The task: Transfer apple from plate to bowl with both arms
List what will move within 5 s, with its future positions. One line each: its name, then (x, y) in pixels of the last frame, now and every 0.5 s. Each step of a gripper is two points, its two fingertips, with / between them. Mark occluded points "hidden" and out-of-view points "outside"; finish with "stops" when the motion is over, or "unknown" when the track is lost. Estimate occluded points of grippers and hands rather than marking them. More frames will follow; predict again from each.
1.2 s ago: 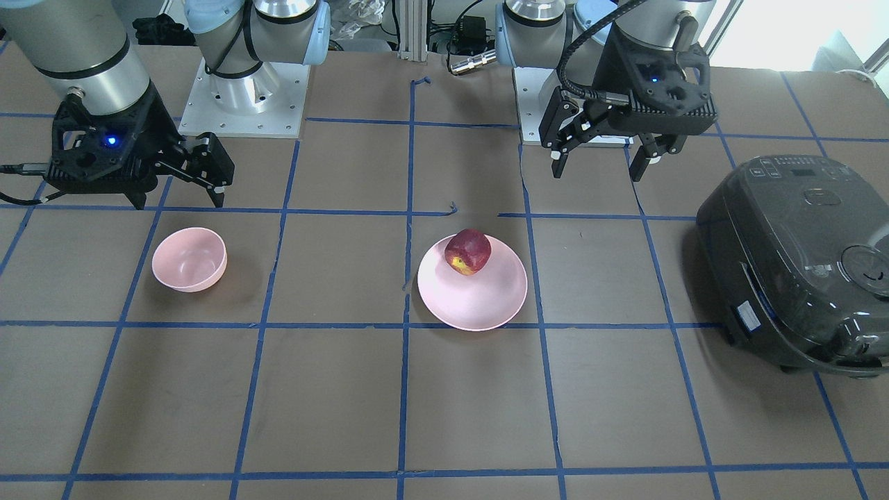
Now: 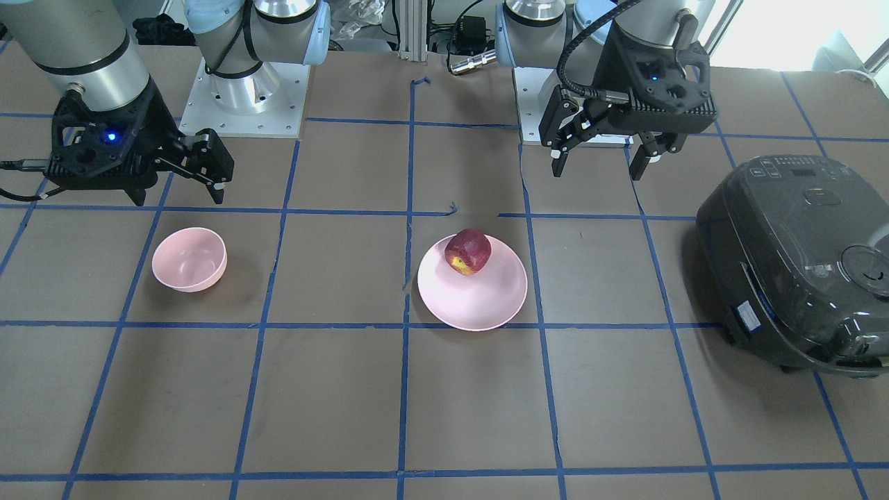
red apple: (468, 251) (468, 251) (468, 251) (468, 251) (468, 251) (468, 252) (466, 252) (465, 253) (462, 259) (455, 262) (443, 262)
small pink bowl: (189, 260) (189, 260) (189, 260) (189, 260) (189, 260) (189, 260) (191, 260) (195, 260) (216, 262) (251, 261) (306, 258)
robot's left gripper: (629, 176)/(559, 173) (626, 179)/(557, 177) (595, 205)/(535, 209) (541, 234)/(491, 247) (500, 244)/(463, 268) (485, 244)/(452, 269) (483, 244)/(450, 269) (472, 239)/(440, 265) (469, 242)/(438, 264) (467, 255)/(432, 276) (458, 250)/(422, 275)
robot's right gripper: (218, 199)/(147, 201) (218, 198)/(147, 200) (219, 198)/(149, 199) (188, 217)/(118, 215) (142, 249)/(80, 250) (180, 259)/(127, 264) (199, 264)/(151, 268) (181, 267)/(167, 268) (172, 270)/(169, 271) (252, 265)/(249, 266) (316, 257)/(314, 258)

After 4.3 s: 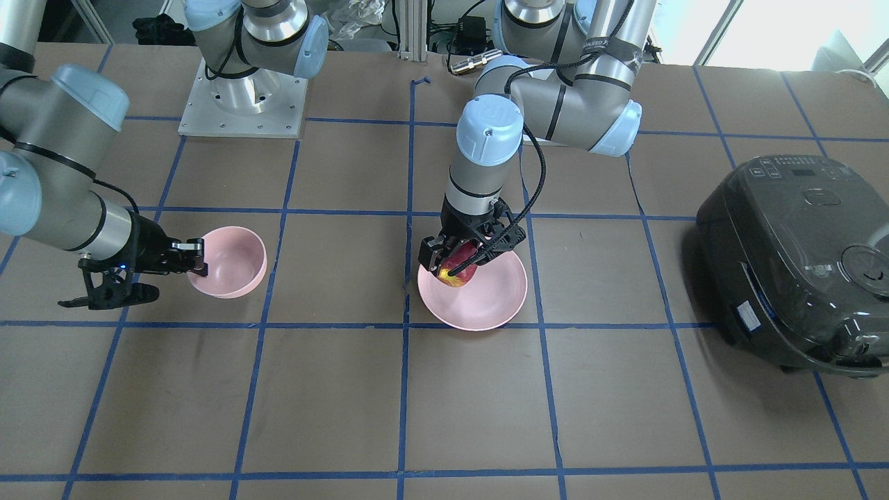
red apple: (460, 262) (448, 262) (436, 261) (404, 253) (381, 254) (364, 259) (353, 262) (348, 262) stops
small pink bowl: (228, 262) (283, 259) (338, 256) (349, 258) stops
robot's left gripper: (469, 251)/(435, 272) (465, 252)/(428, 276) (447, 246)/(413, 273) (412, 236)/(381, 264) (371, 228)/(342, 258) (359, 240)/(332, 269) (362, 242)/(331, 274) (379, 245)/(337, 275) (427, 196)/(365, 210) (488, 158)/(421, 155) (595, 171)/(524, 165)
robot's right gripper: (209, 269)/(206, 269) (301, 261)/(298, 261) (324, 257)/(321, 258) (325, 264)/(295, 269) (256, 271)/(203, 273) (191, 240)/(129, 236) (172, 233)/(107, 226) (165, 210)/(95, 199) (215, 189)/(142, 185) (219, 177)/(145, 175) (220, 176)/(145, 174)

